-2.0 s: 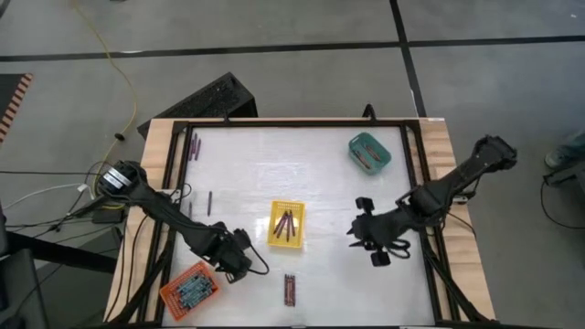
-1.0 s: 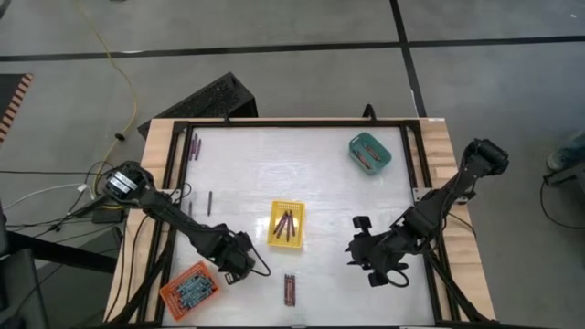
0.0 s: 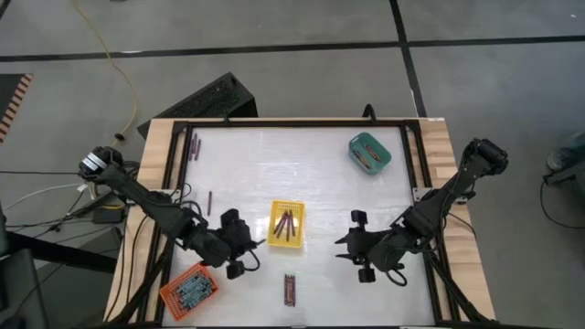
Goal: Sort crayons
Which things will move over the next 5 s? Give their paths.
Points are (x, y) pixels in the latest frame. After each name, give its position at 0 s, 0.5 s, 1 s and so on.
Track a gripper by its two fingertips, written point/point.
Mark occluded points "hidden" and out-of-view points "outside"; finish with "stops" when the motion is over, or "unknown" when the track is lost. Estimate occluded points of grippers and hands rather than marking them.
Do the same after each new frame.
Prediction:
orange crayon: (262, 242) (276, 241) (280, 243) (282, 247) (288, 247) (293, 242) (296, 238) (296, 238) (295, 236) (295, 235) (299, 218)
left gripper: (263, 240)/(261, 245) (277, 240)/(276, 245) (280, 242)/(279, 247) (284, 246)/(282, 251) (290, 247)/(289, 251) (295, 242)/(294, 247) (298, 239)/(297, 244) (298, 238)/(297, 243) (297, 236)/(297, 241) (296, 233)/(296, 245) (290, 235)/(289, 248)
right gripper: (334, 242)/(335, 256) (324, 239)/(324, 252) (320, 234)/(320, 248) (312, 232)/(313, 246) (304, 229)/(305, 243) (301, 231)/(303, 245) (295, 230)/(297, 245) (292, 230)/(294, 243) (292, 233)/(294, 240) (292, 233)/(293, 238) (297, 213)/(298, 219)

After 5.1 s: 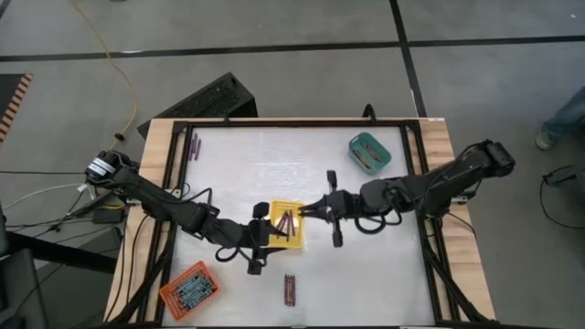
orange crayon: (301, 214) (302, 186) (303, 186) (304, 186) (304, 186) (305, 186) (311, 178) (352, 152) (366, 151) stops
right gripper: (298, 208)/(299, 214) (297, 180)/(297, 186) (299, 179)/(299, 185) (301, 178)/(299, 184) (301, 178)/(299, 184) (302, 179)/(300, 185) (307, 170)/(305, 175) (347, 145)/(346, 151) (365, 146)/(362, 150) stops

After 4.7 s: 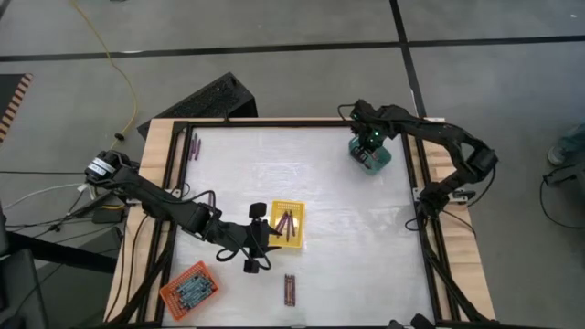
purple crayon: (209, 203) (209, 203) (209, 203) (209, 203) (209, 203) hidden hidden hidden (235, 201) (252, 194) hidden
left gripper: (283, 235)/(282, 248) (283, 235)/(282, 248) (284, 233)/(282, 245) (283, 235)/(281, 247) (275, 251)/(272, 263) (245, 243)/(248, 253) (215, 217)/(225, 224) (208, 200)/(219, 205) (210, 194)/(220, 199) (231, 188)/(242, 186) (257, 178)/(267, 183)
right gripper: (370, 146)/(362, 153) (369, 146)/(361, 153) (357, 161)/(351, 170) (348, 195)/(345, 205) (346, 231)/(345, 242) (343, 253)/(344, 264) (341, 259)/(341, 270) (340, 259)/(341, 271) (338, 260)/(339, 271) (335, 260)/(336, 271) (334, 262)/(334, 273)

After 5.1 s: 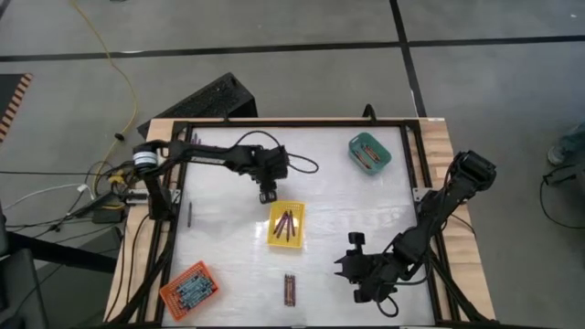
left gripper: (262, 175)/(271, 183) (266, 175)/(275, 184) (259, 159)/(268, 168) (261, 163)/(270, 171) (265, 172)/(274, 179) (267, 176)/(273, 182) (266, 176)/(269, 181) (263, 178)/(266, 183) (273, 193)/(277, 197) (284, 208)/(289, 211) (287, 212)/(291, 215)

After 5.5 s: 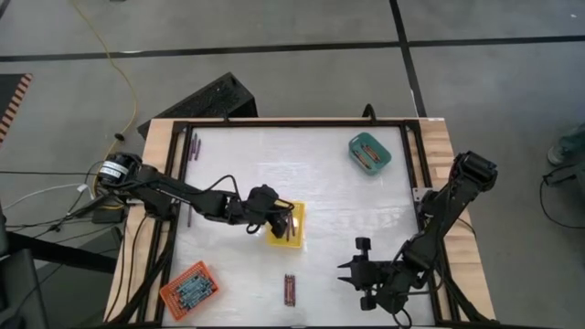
left gripper: (289, 216)/(293, 218) (287, 213)/(294, 220) (287, 220)/(291, 230) (282, 244)/(282, 255) (272, 265)/(271, 276) (264, 274)/(261, 285) (264, 283)/(261, 294) (270, 292)/(266, 302) (271, 293)/(268, 303) (267, 289)/(264, 299) (258, 279)/(255, 290)
right gripper: (336, 267)/(337, 278) (336, 267)/(337, 279) (336, 270)/(337, 282) (321, 286)/(324, 296) (302, 296)/(308, 305) (293, 291)/(301, 297) (291, 288)/(300, 293) (291, 289)/(298, 292) (298, 288)/(303, 291) (305, 290)/(311, 292) (301, 273)/(307, 276)

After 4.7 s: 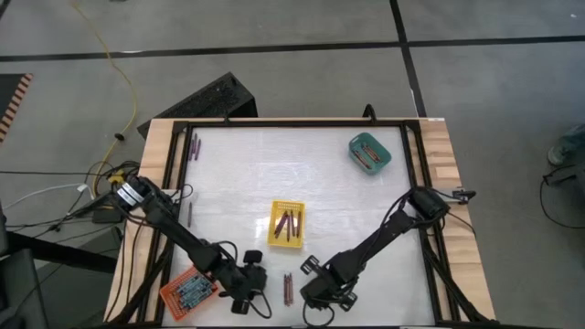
left gripper: (263, 284)/(260, 295) (255, 275)/(251, 286) (253, 274)/(250, 285) (253, 274)/(250, 285) (255, 274)/(251, 285) (268, 271)/(261, 281) (279, 281)/(269, 288) (285, 286)/(276, 292) (289, 287)/(280, 292) stops
right gripper: (308, 292)/(314, 294) (297, 260)/(303, 263) (284, 230)/(290, 232) (283, 231)/(289, 233) (283, 234)/(292, 237) (294, 252)/(304, 256) (307, 276)/(316, 283) (319, 288)/(325, 298) (323, 291)/(328, 302) (321, 292)/(326, 302) (318, 289)/(324, 300)

